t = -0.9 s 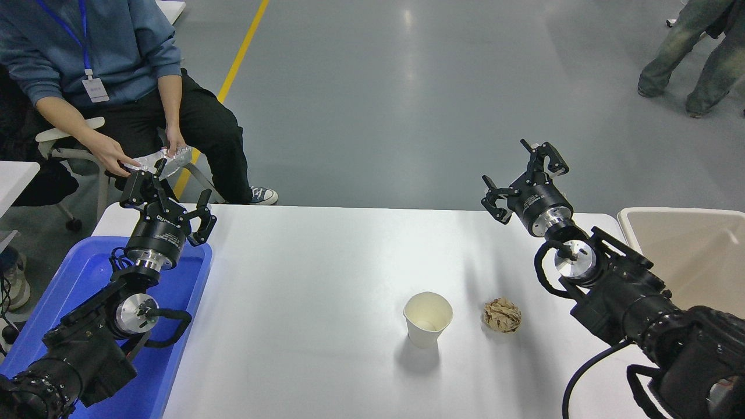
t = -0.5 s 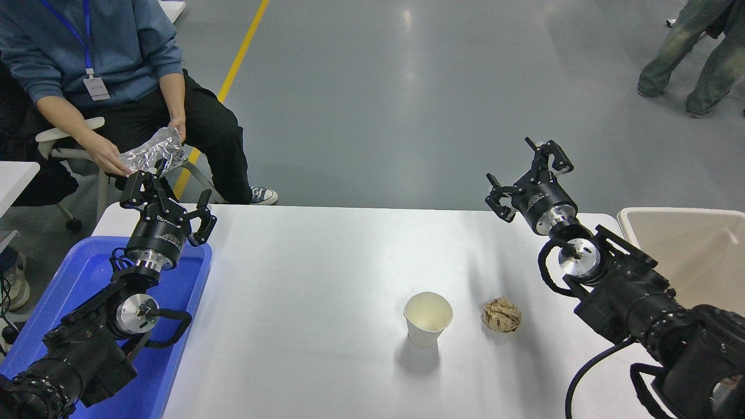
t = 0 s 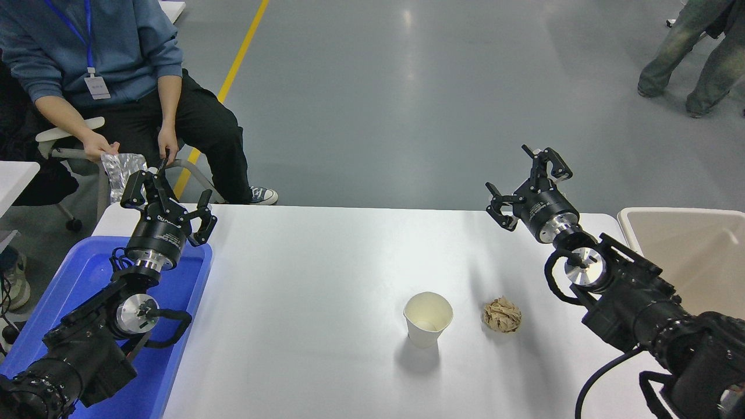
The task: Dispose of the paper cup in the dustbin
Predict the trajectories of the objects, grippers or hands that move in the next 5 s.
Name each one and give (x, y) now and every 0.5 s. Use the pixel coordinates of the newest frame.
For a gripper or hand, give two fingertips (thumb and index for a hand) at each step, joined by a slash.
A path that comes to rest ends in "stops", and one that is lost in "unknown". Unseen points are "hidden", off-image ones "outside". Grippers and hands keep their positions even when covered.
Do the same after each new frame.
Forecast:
white paper cup: (427, 319) (427, 319) (427, 319) (427, 319) (427, 319) (427, 319) (428, 318) (431, 311) (455, 265) (512, 190) (622, 110)
crumpled silver foil container: (123, 176) (125, 172) (145, 94) (130, 24) (92, 11) (48, 12) (29, 22) (43, 35) (46, 48) (59, 58) (76, 69)
left hand: (116, 145)/(109, 157) (118, 140)/(109, 150) (123, 75)/(125, 83) (118, 45)/(122, 53) (84, 30)/(93, 40) (44, 35)/(65, 46) (30, 52)/(58, 64) (40, 66)/(65, 79) (44, 76)/(65, 88) (45, 77)/(59, 89) (41, 74)/(52, 88)
right hand: (162, 157)/(170, 162) (162, 156)/(169, 162) (153, 139)/(161, 150) (113, 91)/(119, 100) (101, 100)/(115, 115) (95, 100)/(106, 114) (92, 91)/(99, 102) (94, 88)/(96, 98) (102, 90)/(93, 99) stops
robot's right gripper: (527, 143)/(493, 178) (514, 117)/(489, 164) (448, 185)/(460, 220) (412, 252)/(444, 256) (419, 293)/(452, 280) (433, 309)/(462, 295) (438, 309)/(440, 308) (438, 310)/(438, 310) (463, 266)/(463, 266) (520, 187)/(520, 187) (656, 102)/(656, 102)

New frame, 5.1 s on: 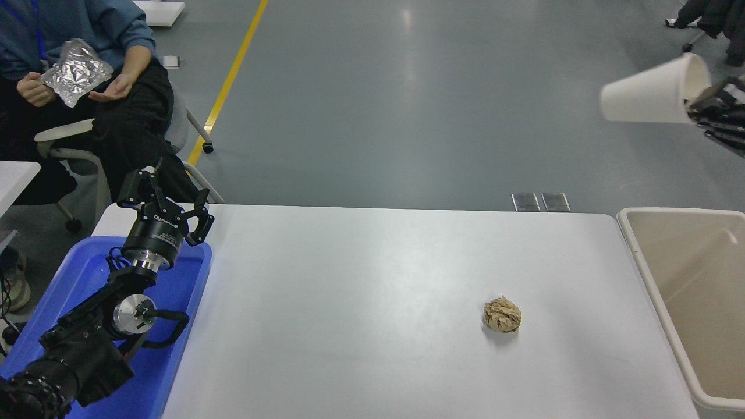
white paper cup: (656, 91) hidden hidden hidden (736, 316) (724, 322) hidden hidden hidden hidden hidden
crumpled silver foil container: (76, 72) (68, 70) (74, 72) (72, 72) (79, 75) (87, 77) (91, 76) (90, 74) (95, 74) stops
left hand: (40, 74)/(51, 87) (32, 73)/(43, 88) (39, 64)/(51, 77) (36, 66)/(50, 81) (43, 71)/(54, 82) (54, 71)/(63, 79) (57, 69)/(66, 76) (57, 66)/(65, 73) (63, 68)/(72, 74) (65, 64)/(74, 70) (71, 61)/(76, 68)
right hand: (101, 91)/(88, 95) (100, 90)/(88, 94) (105, 77)/(90, 95) (106, 73)/(93, 88) (111, 77)/(96, 89) (117, 83)/(97, 92) (120, 81)/(99, 91) stops
robot's right gripper: (703, 103)/(703, 103) outside outside outside outside outside/(726, 354) outside/(722, 283) (706, 119)/(660, 161) (595, 97)/(556, 139) (520, 119)/(489, 160) (494, 140)/(460, 176)

